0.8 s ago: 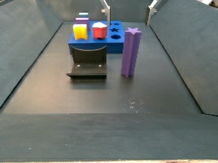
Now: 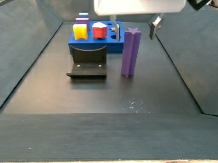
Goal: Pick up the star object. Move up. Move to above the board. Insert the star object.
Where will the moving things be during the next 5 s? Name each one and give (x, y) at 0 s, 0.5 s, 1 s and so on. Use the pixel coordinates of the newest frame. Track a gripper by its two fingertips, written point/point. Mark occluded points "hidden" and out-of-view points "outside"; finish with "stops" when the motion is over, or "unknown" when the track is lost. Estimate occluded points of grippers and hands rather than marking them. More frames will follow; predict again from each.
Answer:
purple star peg: (131, 52) (132, 52) (133, 51) (132, 44) (132, 37) (131, 30) (129, 21) (127, 12) (125, 4) hidden hidden
gripper: (120, 40)/(149, 38) (120, 44)/(147, 41) (126, 42)/(138, 41) (126, 43)/(138, 41) (125, 35)/(138, 34) (124, 17)/(138, 17) outside outside outside outside outside

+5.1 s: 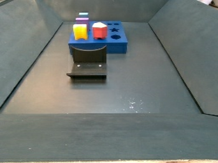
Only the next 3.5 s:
purple star peg: hidden (114, 5) (112, 10) (113, 11) (114, 13) (115, 15) (113, 18) (111, 20)
gripper: outside outside outside (107, 1)/(116, 1) (107, 1)/(115, 1) (111, 1)/(119, 1) (108, 6)/(117, 7) (106, 14)/(114, 15)

